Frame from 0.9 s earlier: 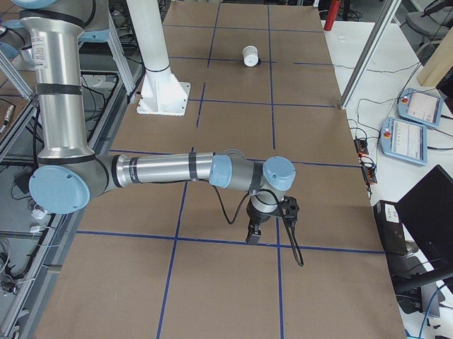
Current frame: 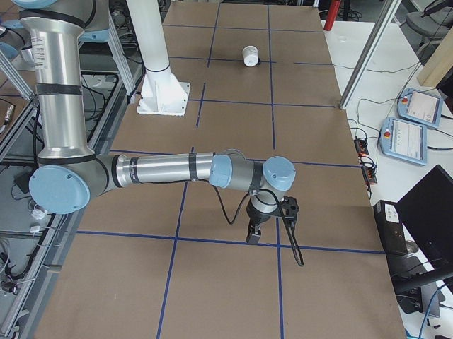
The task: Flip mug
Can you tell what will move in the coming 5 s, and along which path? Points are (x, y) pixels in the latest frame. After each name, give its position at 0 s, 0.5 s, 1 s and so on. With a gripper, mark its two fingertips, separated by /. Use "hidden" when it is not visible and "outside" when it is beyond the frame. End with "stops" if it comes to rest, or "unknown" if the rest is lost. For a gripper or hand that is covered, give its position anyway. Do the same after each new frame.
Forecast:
white mug: (251, 56) (251, 56) (251, 56) (250, 56) (250, 57) (250, 57) (255, 59) (260, 61) (260, 72) (250, 85) (246, 91)
left gripper: outside outside (249, 35)/(249, 32) (250, 39)/(249, 37) (250, 46)/(250, 44) (251, 53)/(250, 51) (257, 56)/(255, 54) (263, 60)/(261, 58) (265, 74)/(263, 71) (254, 90)/(253, 87) (250, 90)/(249, 87)

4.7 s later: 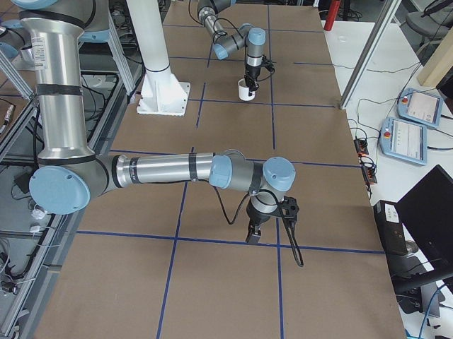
left gripper: (251, 95)/(250, 92) (250, 88)/(249, 84) (251, 77)/(250, 74) (262, 47)/(262, 44) outside outside outside outside outside outside outside

